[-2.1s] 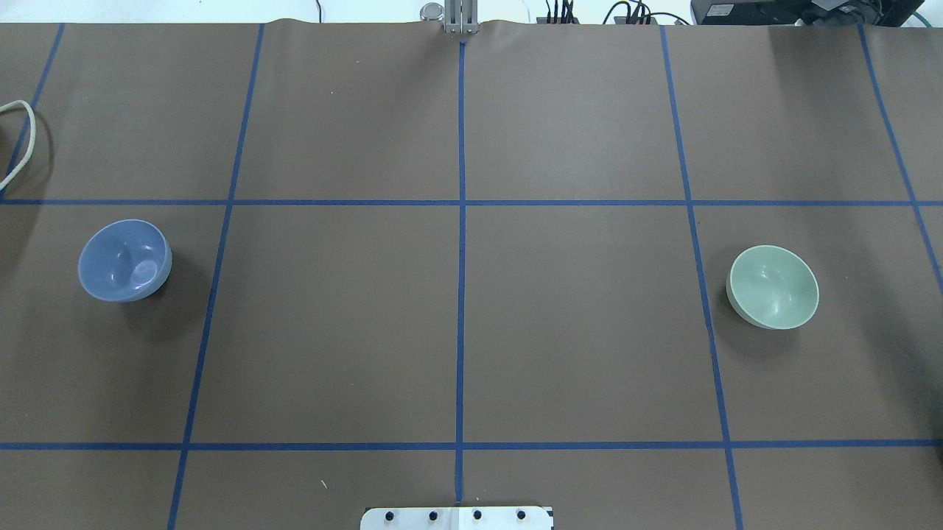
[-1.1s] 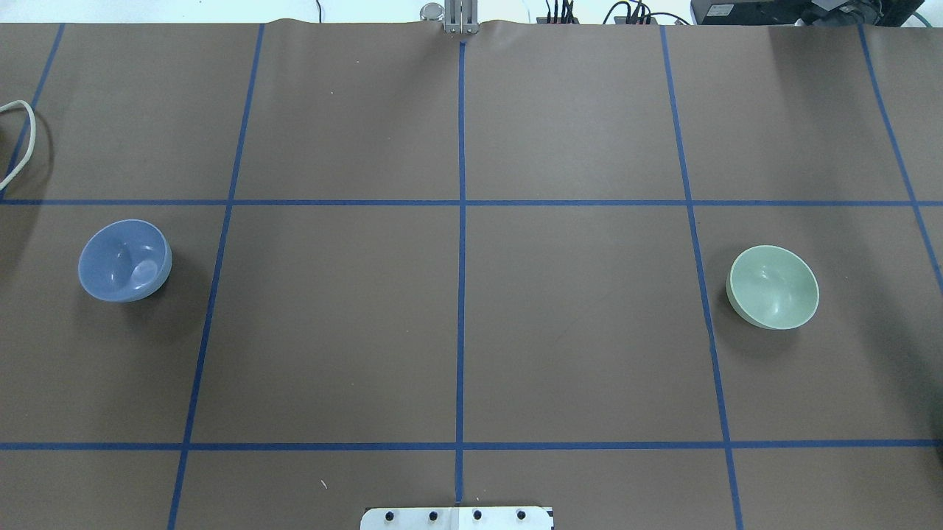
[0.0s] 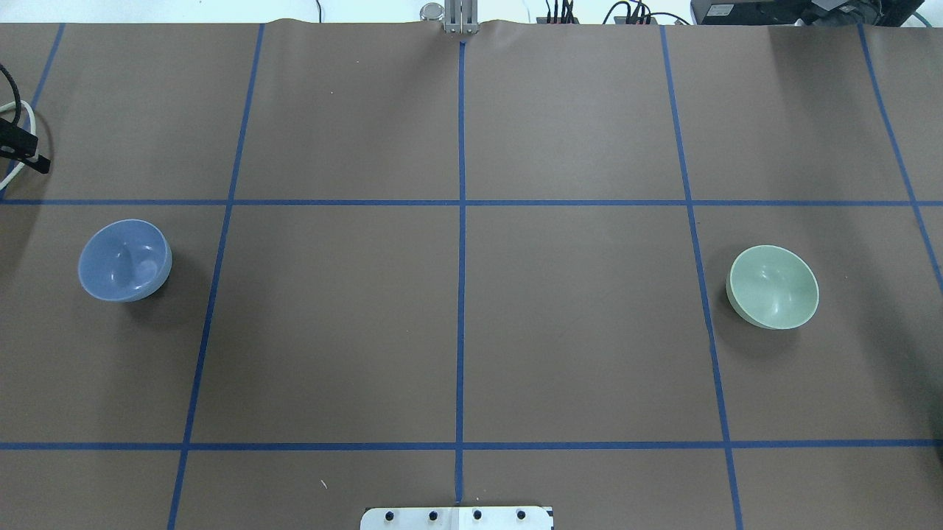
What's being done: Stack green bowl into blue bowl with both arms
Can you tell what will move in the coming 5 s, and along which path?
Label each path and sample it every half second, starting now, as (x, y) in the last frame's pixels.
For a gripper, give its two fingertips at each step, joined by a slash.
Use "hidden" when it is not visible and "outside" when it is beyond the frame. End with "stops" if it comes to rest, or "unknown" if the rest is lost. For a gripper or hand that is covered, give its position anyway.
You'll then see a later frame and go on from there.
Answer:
robot's left gripper: outside/(44, 168) (3, 187)/(58, 181) (33, 225)/(84, 219) (40, 234)/(90, 229) (39, 232)/(87, 229) outside/(29, 214) outside outside outside stops

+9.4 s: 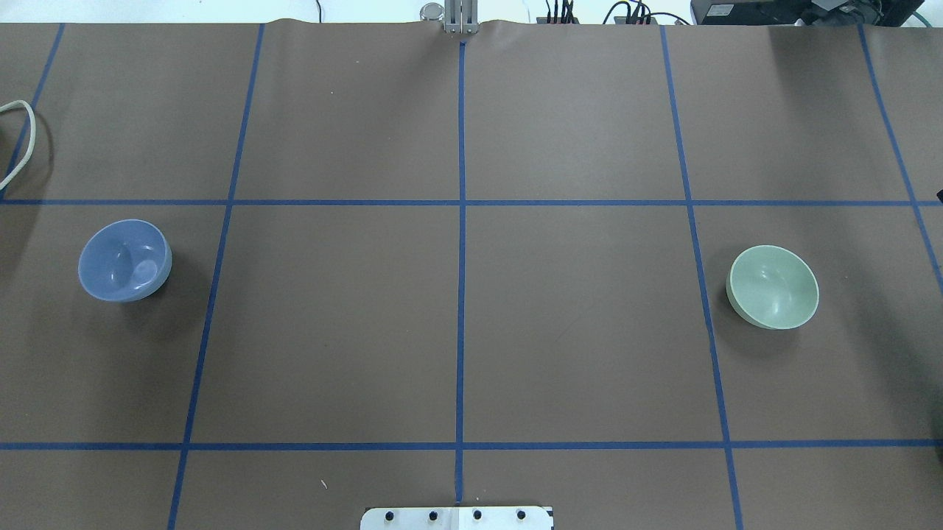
robot's left gripper: outside outside outside outside outside outside outside/(45, 201) (51, 241)/(102, 235) (56, 251)/(104, 246) (78, 259)/(114, 254) (100, 261)/(111, 260)
robot's right gripper: outside outside outside outside outside (940, 193)/outside (932, 184)/outside (901, 175)/outside (863, 185)/(909, 166) stops

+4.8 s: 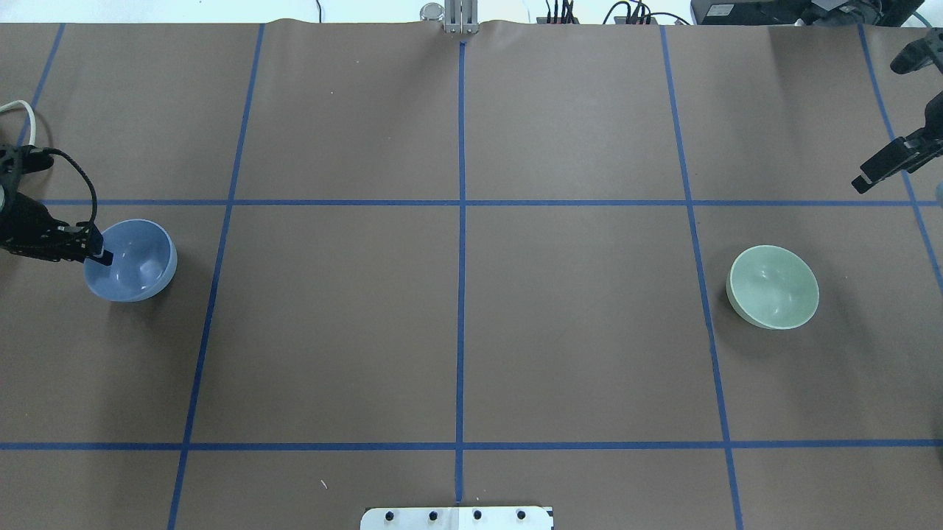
blue bowl: (130, 261) (144, 248) (200, 223) (290, 205) (379, 213) (432, 233) (458, 251) (460, 264) stops
robot's left gripper: (97, 261)/(112, 259) (108, 258)/(110, 258) (149, 237)/(151, 236) (258, 225)/(260, 224) (342, 229)/(344, 228) (395, 253)/(397, 253) (421, 269)/(423, 268) (421, 278)/(423, 277) (417, 280)/(435, 275) (391, 268)/(444, 253) (333, 208)/(387, 193)
robot's right gripper: (858, 188)/(904, 169) (855, 190)/(900, 171) (853, 192)/(897, 173) (843, 195)/(881, 176) (828, 206)/(865, 190) (815, 235)/(850, 218) (805, 260)/(838, 242) (804, 263)/(838, 244) (803, 262)/(836, 243) (793, 266)/(825, 249) (783, 273)/(810, 257)

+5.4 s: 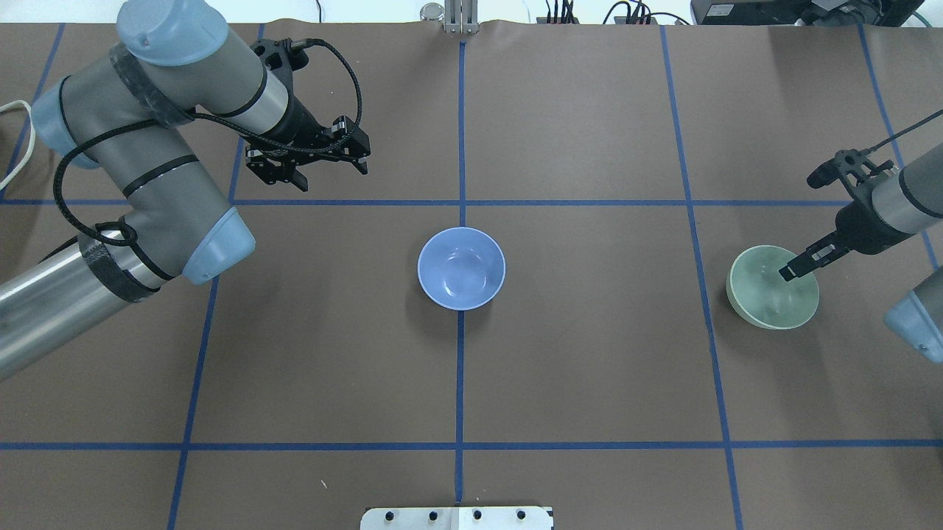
green bowl: (772, 287) (766, 284) (760, 281) (746, 266) (677, 227) (585, 208) (501, 218) (462, 237) (460, 256) stops
robot's left gripper: (309, 185)/(363, 170) (304, 179)/(358, 164) (303, 178)/(357, 163) (270, 164)/(324, 151) (204, 148)/(257, 140) (130, 147)/(182, 147) (81, 158)/(132, 164) (68, 167)/(119, 173) stops
robot's right gripper: (783, 276)/(803, 264) (784, 277)/(799, 268) (785, 270)/(787, 269) (771, 255)/(772, 254) (708, 219)/(710, 218) (620, 198)/(623, 198) (534, 222)/(537, 222) (498, 238)/(501, 238) (502, 257)/(504, 257) stops

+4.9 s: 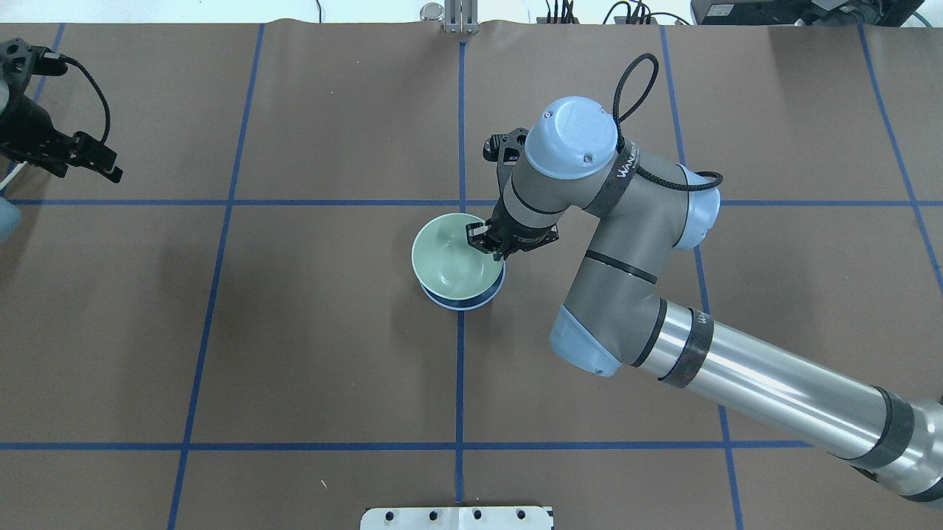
robot's left gripper: (66, 172)/(117, 177) (66, 172)/(117, 178) (66, 172)/(117, 177) (66, 171)/(118, 177) (67, 171)/(118, 176) (66, 167)/(118, 172) (43, 140)/(95, 144) outside/(15, 122) outside outside outside
robot's right gripper: (497, 256)/(500, 256) (495, 256)/(498, 256) (499, 257)/(502, 257) (500, 258)/(503, 258) (490, 257)/(513, 255) (486, 226)/(541, 225) (558, 146)/(615, 151) (705, 137)/(761, 142) (860, 138)/(919, 140) outside outside

